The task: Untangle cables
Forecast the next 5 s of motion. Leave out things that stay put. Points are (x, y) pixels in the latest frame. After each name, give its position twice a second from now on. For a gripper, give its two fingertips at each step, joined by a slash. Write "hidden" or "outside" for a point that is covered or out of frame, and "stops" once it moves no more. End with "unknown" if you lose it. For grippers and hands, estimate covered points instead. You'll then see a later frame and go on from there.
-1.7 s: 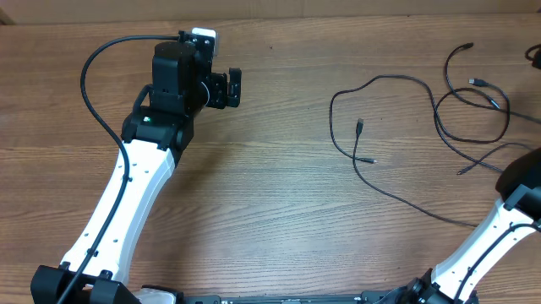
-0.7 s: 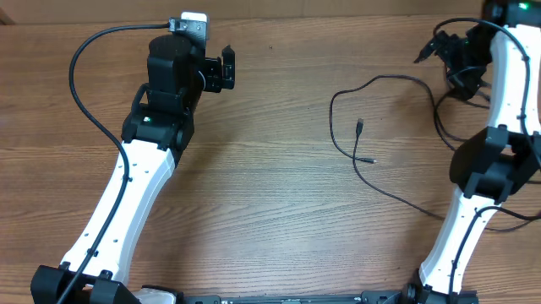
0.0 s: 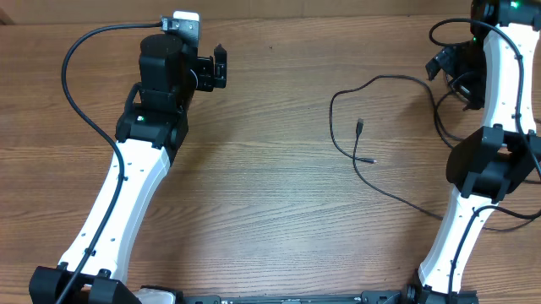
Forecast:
robot's left gripper: (172, 42)/(220, 48) (180, 42)/(227, 50) (181, 45)/(227, 50) stops
robot's right gripper: (432, 82)/(465, 108) (429, 85)/(468, 104) (456, 61)/(504, 79) (467, 89)/(519, 112) (464, 148)/(491, 182) (477, 143)/(479, 183) (482, 148)/(487, 188) (480, 169)/(495, 207) (473, 156)/(485, 192) (461, 157)/(474, 189) (471, 171)/(473, 175)

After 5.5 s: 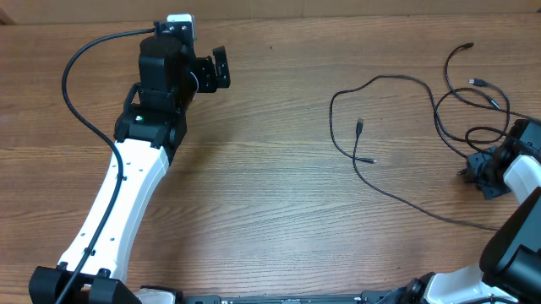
thin black cable with small plug: (455, 186) (455, 186) (455, 186) (455, 186) (455, 186) (454, 184) (448, 167) (441, 145) (421, 134) (398, 126) (375, 117)
robot's left gripper: (177, 51)/(222, 50) (170, 51)/(216, 49) (169, 51)/(215, 49) (168, 51)/(214, 48) (168, 51)/(214, 48) (168, 51)/(214, 48) (165, 51)/(211, 48) (164, 51)/(211, 47) (160, 51)/(206, 47) (144, 52)/(191, 44) (142, 52)/(189, 44)
robot's right gripper: (476, 172)/(479, 179) (459, 160)/(472, 180) (476, 156)/(490, 179) (471, 162)/(483, 182) (468, 159)/(478, 176) (471, 164)/(471, 164) (484, 144)/(484, 144) (525, 38)/(525, 38) outside outside (371, 20)/(371, 20)

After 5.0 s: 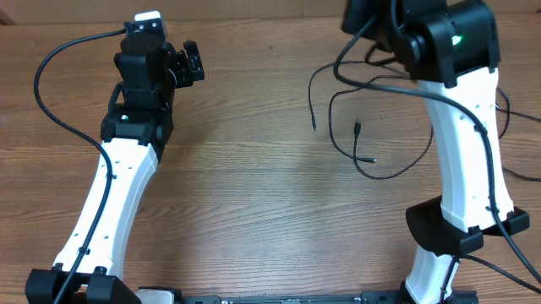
robot's left gripper: (142, 52)/(189, 44) (146, 53)/(192, 46) (148, 54)/(194, 48) (147, 41)/(194, 34) (154, 41)/(200, 35) (164, 43)/(208, 37) (166, 47)/(210, 41) stops
robot's right gripper: (371, 20)/(371, 20) (373, 58)/(411, 78) (365, 100)/(409, 113) (401, 135)/(448, 151) (486, 146)/(502, 186) (508, 141)/(493, 178) (516, 157)/(498, 190) (512, 167)/(498, 199) (511, 162)/(501, 188) (503, 176)/(503, 176) (501, 169)/(501, 169)

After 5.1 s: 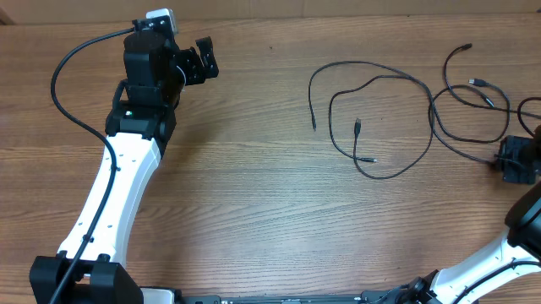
black cable with USB plug: (418, 113) (419, 115) (425, 122) (424, 127) (424, 130) (424, 134) stops
black cable with silver plug: (489, 115) (485, 109) (498, 132) (506, 148) (507, 165) (508, 182) (508, 190) stops
robot's right gripper: (499, 167)/(499, 167) outside outside outside outside outside outside outside outside outside (530, 164)/outside

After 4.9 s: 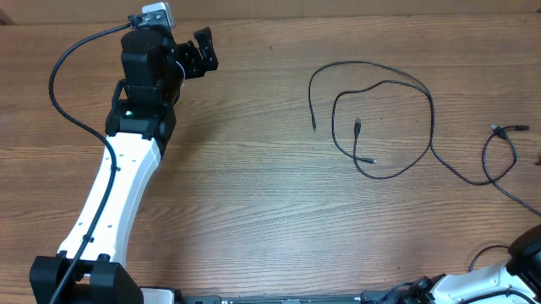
black cable with USB plug: (424, 136) (424, 136) (424, 136) (424, 136) (423, 134) (418, 128) (415, 120) (416, 107) (425, 93) (436, 84) (444, 97)
black cable with silver plug: (508, 191) (508, 191) (508, 191) (508, 191) (508, 190) (510, 185) (512, 180) (512, 169) (510, 162) stops
robot's left gripper: (166, 40)/(209, 31) (167, 41)/(210, 32) (168, 41)/(211, 33) (168, 41)/(211, 33) (168, 41)/(211, 33) (168, 41)/(211, 33) (168, 41)/(211, 33) (168, 41)/(211, 33) (169, 42)/(211, 34) (170, 34)/(212, 25) (172, 26)/(214, 18)
robot's right gripper: (539, 166)/outside (497, 162)/(517, 195) (485, 180)/(500, 207) (485, 177)/(495, 203) (481, 176)/(490, 197) (473, 167)/(473, 167) (469, 168)/(469, 168) (515, 106)/(515, 106) (531, 43)/(531, 43) outside outside

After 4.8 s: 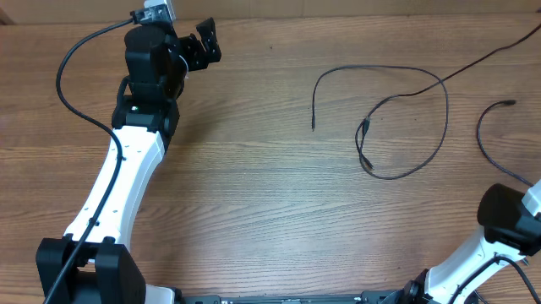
black cable with USB plug: (442, 83) (447, 118) (450, 139) stops
robot's left gripper: (171, 30)/(213, 21) (179, 21)/(220, 16) (184, 18)/(225, 15) (186, 18)/(227, 15) (186, 18)/(227, 15) (186, 18)/(227, 15) (186, 19)/(227, 16) stops
robot's right gripper: outside outside outside outside outside outside outside outside outside (532, 123)/outside (505, 111)/(539, 140)

